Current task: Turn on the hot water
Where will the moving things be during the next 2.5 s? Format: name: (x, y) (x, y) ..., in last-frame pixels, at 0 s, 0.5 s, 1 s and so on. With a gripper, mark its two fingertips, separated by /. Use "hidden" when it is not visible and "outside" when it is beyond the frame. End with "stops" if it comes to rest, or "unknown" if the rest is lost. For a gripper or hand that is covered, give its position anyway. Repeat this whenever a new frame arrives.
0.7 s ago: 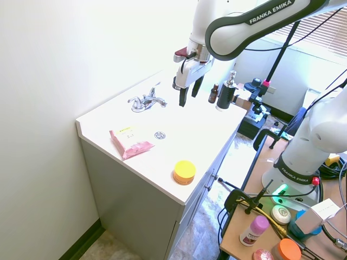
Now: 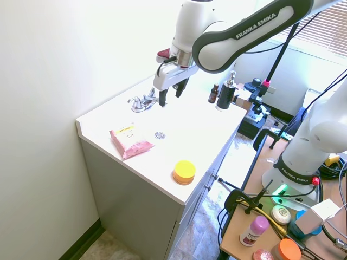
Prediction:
robot gripper: (162, 106)/(177, 97) (137, 98)/(154, 91) (129, 98)/(146, 90) (133, 102)/(150, 94) (144, 108)/(160, 100) (140, 107)/(157, 100)

